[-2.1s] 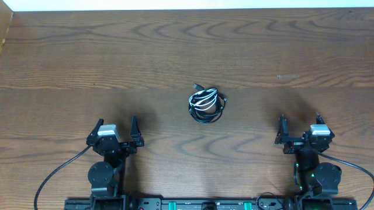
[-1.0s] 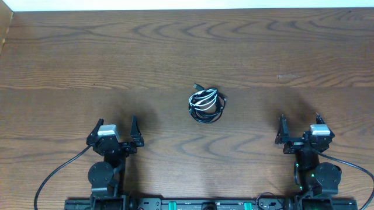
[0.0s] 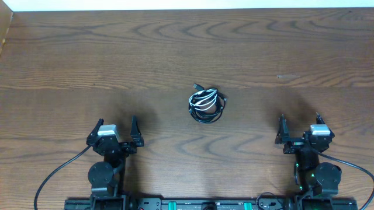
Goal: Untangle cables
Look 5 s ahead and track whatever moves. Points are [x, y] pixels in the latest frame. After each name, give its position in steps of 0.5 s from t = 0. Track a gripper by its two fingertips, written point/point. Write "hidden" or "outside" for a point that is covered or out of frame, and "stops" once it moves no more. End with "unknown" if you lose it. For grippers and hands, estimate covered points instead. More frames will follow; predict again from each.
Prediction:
robot's left gripper: [104, 120]/[134, 117] [104, 120]/[134, 117] [104, 120]/[134, 117] [104, 120]/[134, 117] [104, 120]/[134, 117] [104, 120]/[134, 117] [104, 120]/[134, 117] [141, 119]/[158, 123] [127, 136]/[152, 125] [143, 137]/[169, 128] [122, 158]/[151, 149]
robot's right gripper: [282, 117]/[315, 116] [282, 117]/[315, 116] [282, 117]/[315, 116] [277, 118]/[309, 115] [267, 134]/[287, 112] [271, 115]/[298, 108] [237, 121]/[257, 118] [228, 121]/[248, 121] [229, 120]/[249, 120] [228, 120]/[249, 120] [218, 120]/[238, 119]

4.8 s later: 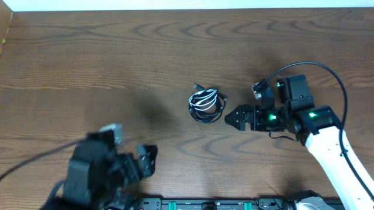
white cable: [203, 99] [203, 99] [203, 99] [203, 99] [203, 99] [203, 99] [203, 99] [203, 99] [204, 98] [204, 96] [210, 88]
long coiled black cable: [207, 107] [207, 107] [207, 107] [207, 107] [207, 107] [207, 107] [207, 107] [207, 107] [208, 107] [209, 106] [211, 98]
short black cable: [209, 102] [209, 102] [209, 102] [209, 102] [209, 102] [209, 102] [209, 102] [209, 102] [209, 98] [210, 94] [212, 82]
robot's left gripper: [128, 153]/[156, 146] [108, 143]/[143, 132] [99, 120]/[134, 106] [116, 138]/[149, 126] [98, 137]/[126, 117] stops
robot's right gripper: [226, 119]/[246, 120] [207, 126]/[227, 121] [208, 126]/[229, 122] [210, 125]/[231, 122] [214, 123]/[235, 121] [212, 95]/[233, 95] [208, 90]/[221, 92] [219, 83]/[229, 86] [214, 85]/[225, 89] [214, 90]/[214, 90] [210, 61]/[210, 61]

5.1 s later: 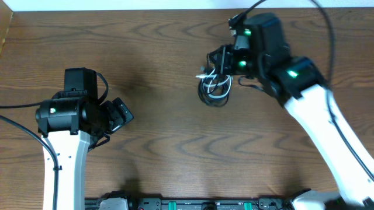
white cable: [215, 82] [202, 106] [211, 82] [219, 89] [228, 97] [228, 105] [223, 114] [221, 117] stops
long coiled black cable: [213, 91] [198, 102] [207, 97] [208, 96] [208, 95] stops
short black cable: [214, 75] [206, 88] [218, 44] [227, 53] [237, 62] [230, 86] [212, 121] [206, 136] stops
robot's right gripper: [211, 56]/[211, 56] [215, 69]/[215, 69] [225, 21]/[225, 21] [211, 51]/[211, 51] [232, 22]/[232, 22] [223, 65]/[223, 65] [202, 84]/[220, 80] [206, 97]/[233, 90] [206, 108]/[218, 106] [201, 114]/[211, 114] [194, 116]/[206, 117]

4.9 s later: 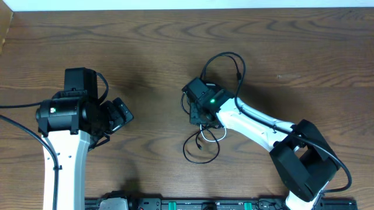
white cable: [221, 117] [221, 117] [221, 118] [221, 118] [221, 118] [222, 117] [225, 114] [229, 109] [234, 104] [237, 103] [241, 105]
short black cable: [206, 136] [206, 136] [207, 138] [207, 139] [207, 139] [209, 139] [214, 129] [218, 104] [223, 79] [232, 65] [234, 64]
robot's right gripper: [194, 116]/[206, 116] [196, 118]/[206, 119] [195, 121]/[206, 122] [198, 122]/[207, 123] [201, 122]/[204, 122] [203, 122]/[203, 122] [203, 115]/[203, 115] [222, 63]/[222, 63] [254, 70]/[254, 70] [226, 88]/[229, 88] [244, 83]/[275, 89]

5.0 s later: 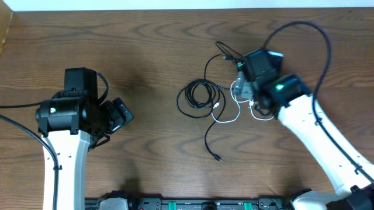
white cable: [241, 105] [241, 105] [241, 105] [241, 97] [242, 69] [216, 83] [199, 113] [194, 136] stops
short black cable: [234, 64] [234, 64] [234, 64] [235, 62] [232, 55] [202, 82] [183, 120] [178, 134] stops
robot's right gripper: [244, 83]/[275, 89] [241, 89]/[268, 94] [240, 94]/[254, 96] [246, 89]/[246, 89] [266, 46]/[266, 46] [224, 65]/[224, 65] [221, 51]/[228, 48] [205, 86]/[218, 81] [194, 143]/[215, 125] [186, 159]/[200, 138] [192, 153]/[193, 152]

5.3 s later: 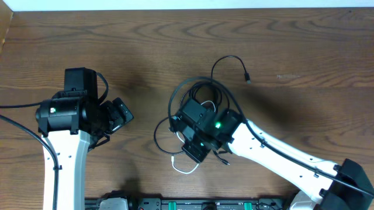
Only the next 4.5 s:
white cable: [193, 136] [188, 42] [210, 71] [220, 71] [223, 81] [225, 97] [226, 121] stops
long coiled black cable: [209, 104] [202, 101] [200, 99] stops
short black cable: [177, 134] [205, 47] [205, 77] [209, 70] [206, 79] [204, 98] [206, 133] stops
robot's right gripper: [189, 149]/[189, 149] [212, 38]/[212, 38] [199, 42]/[199, 42] [235, 48]/[235, 48] [246, 40]/[246, 40] [205, 61]/[214, 58] [213, 73]/[232, 69] [213, 97]/[234, 91] [208, 112]/[225, 111] [210, 112]/[224, 114]

